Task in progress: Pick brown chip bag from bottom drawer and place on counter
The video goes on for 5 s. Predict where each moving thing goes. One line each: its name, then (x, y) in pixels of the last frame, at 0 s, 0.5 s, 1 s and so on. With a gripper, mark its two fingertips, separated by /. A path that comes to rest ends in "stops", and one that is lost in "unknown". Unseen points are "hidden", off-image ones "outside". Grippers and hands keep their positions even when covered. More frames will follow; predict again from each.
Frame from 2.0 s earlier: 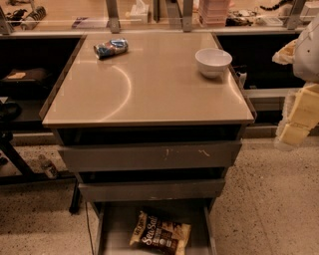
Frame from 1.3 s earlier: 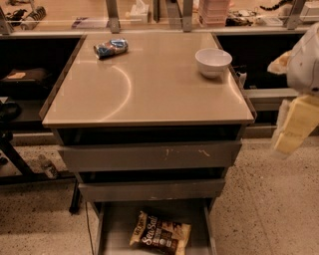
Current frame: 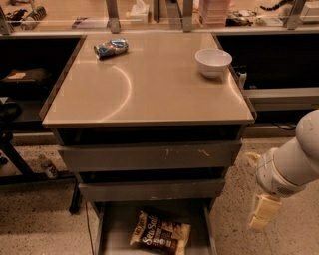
robot gripper: (246, 154)/(253, 229) (229, 167)/(236, 235) (218, 179)/(224, 241) (210, 191)/(214, 248) (203, 202)/(203, 253) (199, 205)/(196, 253) (195, 208)/(189, 253) (191, 207)/(186, 253) (186, 210)/(182, 253) (180, 213)/(174, 253) (173, 215)/(168, 253)

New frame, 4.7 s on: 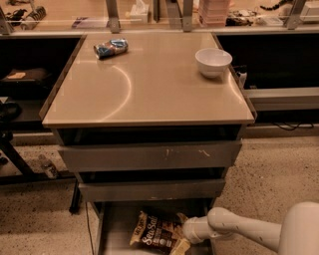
brown chip bag: (160, 234) (160, 234) (160, 234) (160, 234) (159, 235) (159, 235) (161, 238) (168, 235) (175, 226) (182, 215) (185, 217)
robot gripper: (177, 214)/(172, 253) (171, 216)/(166, 253) (166, 218)/(162, 253) (162, 223)/(158, 251) (160, 228)/(157, 246) (160, 229)/(158, 242) (162, 230)/(160, 240) (169, 225)/(167, 234) (177, 215)/(175, 225) (185, 204)/(183, 214) (187, 205)/(185, 215)

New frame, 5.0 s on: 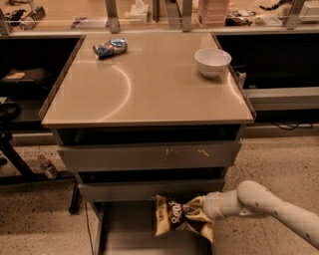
brown chip bag: (185, 217) (192, 212) (199, 207) (207, 203) (201, 188) (187, 167) (175, 138) (164, 111) (155, 95) (151, 83) (155, 77)
robot gripper: (187, 205)/(185, 215) (195, 199)/(195, 212) (203, 194)/(205, 209) (210, 189)/(211, 203) (204, 172)/(206, 187) (191, 151)/(195, 167) (178, 121)/(183, 136) (166, 92)/(171, 107) (156, 76)/(160, 90) (151, 64)/(155, 78) (156, 62)/(158, 76)

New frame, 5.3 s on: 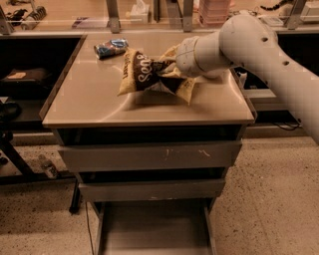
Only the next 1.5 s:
robot gripper: (158, 61)/(159, 74) (155, 61)/(155, 73) (155, 61)/(155, 73) (156, 53)/(154, 80)

